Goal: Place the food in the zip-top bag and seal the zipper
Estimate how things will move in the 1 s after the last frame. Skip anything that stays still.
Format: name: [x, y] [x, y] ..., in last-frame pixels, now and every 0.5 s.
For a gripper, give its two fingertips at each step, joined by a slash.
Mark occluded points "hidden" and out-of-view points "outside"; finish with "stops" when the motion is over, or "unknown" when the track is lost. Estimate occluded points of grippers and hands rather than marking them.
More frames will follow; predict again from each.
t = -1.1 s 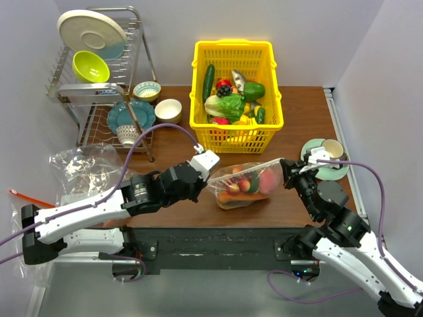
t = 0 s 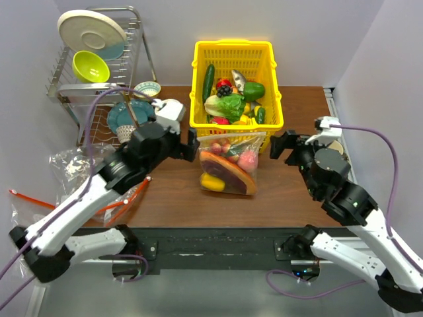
empty clear bag with orange zipper: [96, 184] [84, 180] [85, 180]
robot's left gripper: [174, 133]/[198, 142] [164, 157]/[186, 166] [164, 158]/[186, 167]
robot's right gripper: [271, 135]/[298, 137] [280, 161]/[303, 165] [274, 173]/[297, 173]

